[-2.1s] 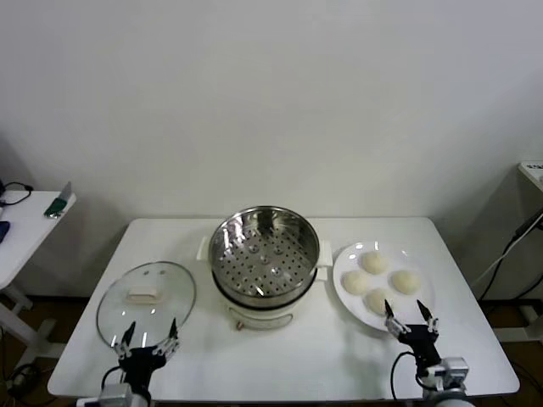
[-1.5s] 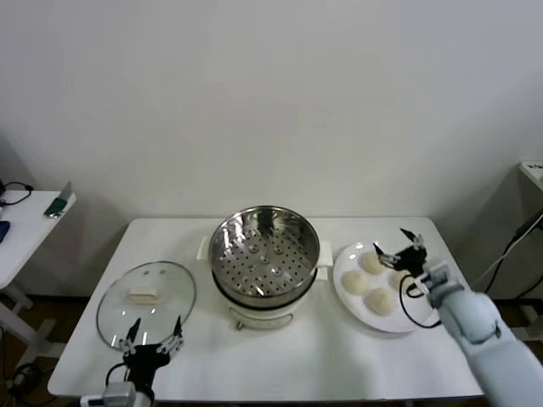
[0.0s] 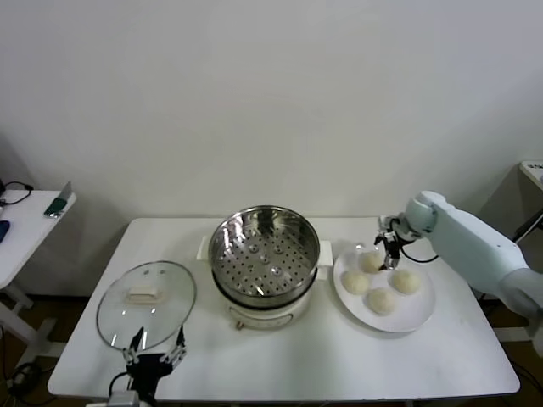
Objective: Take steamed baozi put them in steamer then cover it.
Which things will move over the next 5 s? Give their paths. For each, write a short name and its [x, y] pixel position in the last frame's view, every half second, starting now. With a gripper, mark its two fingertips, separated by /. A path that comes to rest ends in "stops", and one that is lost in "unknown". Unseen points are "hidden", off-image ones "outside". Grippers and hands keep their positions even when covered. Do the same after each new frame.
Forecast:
white baozi: [373, 262] [372, 261] [365, 242] [305, 190] [272, 221] [267, 235] stops
robot's right gripper: [378, 249]/[382, 274] [375, 253]/[378, 273] [358, 217]/[365, 236] [278, 194]/[299, 207] [259, 225]/[283, 230] [258, 235]/[283, 238] [263, 222]/[294, 229] [339, 214]/[362, 239] [363, 251]/[371, 281] [361, 266]/[366, 294] [359, 269]/[362, 290]

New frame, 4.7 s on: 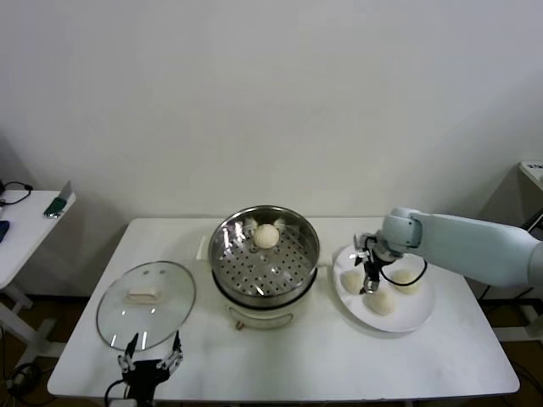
white baozi: [354, 282] [356, 270] [350, 260] [309, 257] [267, 254] [242, 254] stops
white baozi: [381, 301] [381, 301] [381, 301] [381, 301] [381, 301] [381, 301] [381, 301] [381, 301] [381, 301] [381, 301] [367, 266]
robot's right gripper: [360, 269]/[363, 295] [360, 268]/[362, 288] [359, 226]/[363, 246] [282, 203]/[284, 226] [251, 233]/[254, 256] [246, 240]/[250, 268] [274, 218]/[280, 248] [367, 239]/[378, 269] [389, 277]/[398, 308] [386, 287]/[390, 314] [380, 274]/[385, 298]

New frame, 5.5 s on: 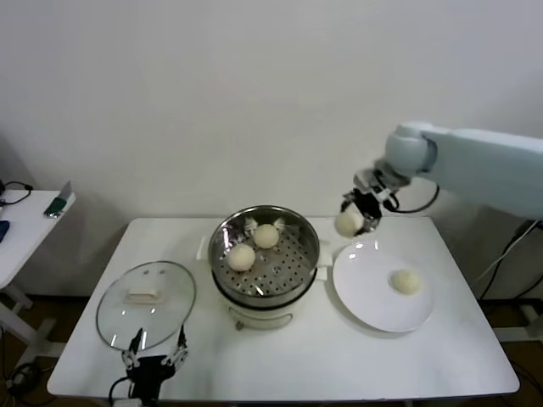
white baozi: [349, 223] [280, 240] [272, 272] [263, 282] stops
white baozi: [406, 282] [406, 282] [406, 282] [406, 282] [406, 282] [406, 282] [406, 282] [403, 272] [401, 263] [390, 242] [334, 228]
robot's right gripper: [327, 209]/[345, 231] [266, 245]/[295, 255] [260, 274]/[288, 278] [250, 277]/[284, 281] [305, 222]/[336, 240] [397, 224]/[413, 252] [415, 259]/[426, 287] [410, 268]/[418, 294] [407, 271]/[412, 290] [389, 232]/[395, 251] [312, 193]/[318, 215]

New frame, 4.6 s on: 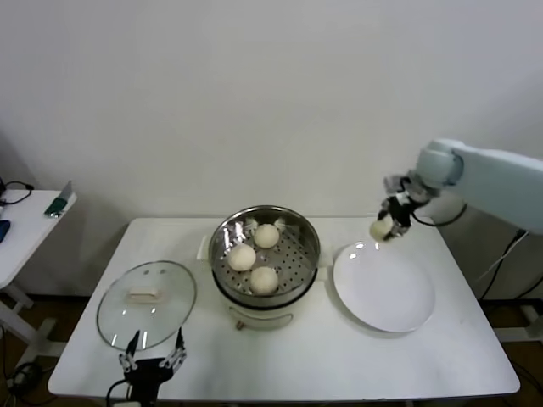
white baozi: [382, 229] [322, 227] [288, 237] [290, 254] stops
robot's left gripper: [141, 328]/[182, 325] [139, 326]/[180, 322] [138, 327]/[179, 323] [139, 327]/[180, 323] [140, 327]/[180, 323] [136, 319]/[177, 316] [129, 309]/[170, 307] [118, 300]/[161, 300] [110, 282]/[145, 293] [124, 292]/[143, 307] [130, 279]/[144, 296]
robot's right gripper: [378, 218]/[384, 237] [300, 198]/[306, 219] [290, 230]/[296, 250] [292, 244]/[299, 264] [289, 225]/[299, 255] [302, 163]/[293, 193] [377, 165]/[352, 184] [415, 244]/[386, 253] [412, 290]/[381, 297] [414, 298]/[381, 304] [421, 302]/[387, 306]

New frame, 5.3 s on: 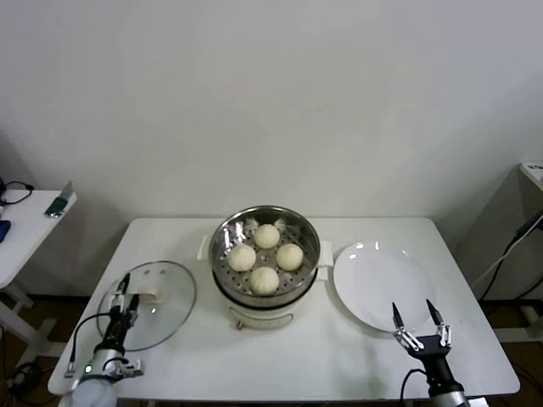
glass lid with white handle: [146, 305] [147, 304] [139, 297] [133, 254] [175, 235] [239, 242] [256, 246] [261, 248] [264, 250] stops
robot's left gripper: [130, 273]/[140, 290] [136, 277]/[140, 284] [131, 273]/[132, 275] [116, 230]/[118, 232] [155, 205]/[157, 208] [222, 210]/[223, 212] [256, 215]/[257, 218] [258, 220]/[258, 222] [257, 222]/[257, 224] [257, 223]/[257, 226] [249, 219]/[255, 237]
robot's right gripper: [423, 302]/[389, 306] [424, 299]/[390, 302] [427, 295]/[393, 298] [430, 293]/[395, 296] [426, 289]/[391, 291] [429, 284]/[395, 287] [434, 285]/[399, 287] [438, 286]/[403, 287] [436, 288]/[401, 289] [435, 289]/[400, 290] [430, 287]/[396, 289]

